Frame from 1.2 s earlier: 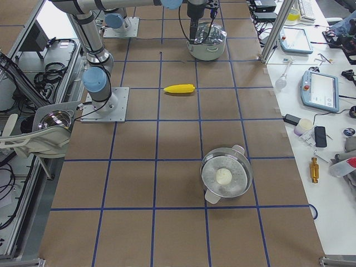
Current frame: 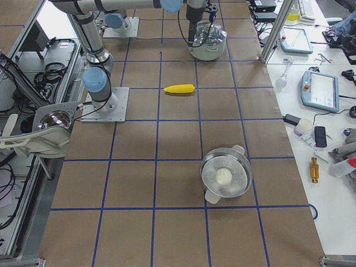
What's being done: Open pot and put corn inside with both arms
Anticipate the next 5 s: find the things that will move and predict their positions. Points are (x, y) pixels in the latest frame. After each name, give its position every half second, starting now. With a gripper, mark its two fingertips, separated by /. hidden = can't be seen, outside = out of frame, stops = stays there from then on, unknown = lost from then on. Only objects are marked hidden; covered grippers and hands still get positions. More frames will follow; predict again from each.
yellow corn cob: (180, 88) (180, 88) (180, 88) (180, 88) (180, 88) (180, 88) (180, 88) (180, 89) (180, 89) (186, 80) (197, 60)
left gripper: (190, 46)/(190, 43) (190, 48)/(190, 44) (189, 55)/(189, 51) (187, 62)/(188, 59) (184, 74)/(184, 70) (180, 87)/(180, 83) (178, 92)/(178, 86) (180, 93)/(180, 88) (183, 93)/(183, 88) (190, 83)/(190, 79) (201, 64)/(201, 60)
right gripper: outside outside outside (214, 13)/(214, 10) (214, 21)/(213, 17) (213, 31)/(213, 27) (211, 32)/(210, 28) (210, 29)/(210, 26) (211, 25)/(211, 22) outside outside

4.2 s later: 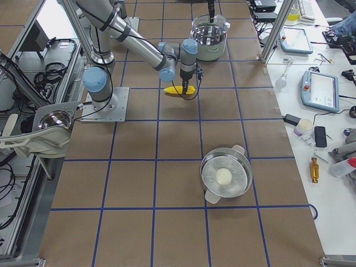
yellow corn cob: (180, 90) (192, 70) (203, 50) (215, 31) (212, 29) (210, 31) (208, 38) (207, 42) stops
glass pot lid: (211, 25) hidden hidden hidden hidden hidden hidden (195, 16) stops
left gripper: (184, 93)/(184, 88) (195, 74)/(195, 69) (207, 54)/(207, 50) (218, 35)/(218, 31) (216, 33)/(216, 30) (213, 34)/(213, 30) (211, 38)/(211, 34) (207, 41)/(207, 37) (201, 43)/(201, 40) (195, 45)/(195, 42) (189, 47)/(190, 43)

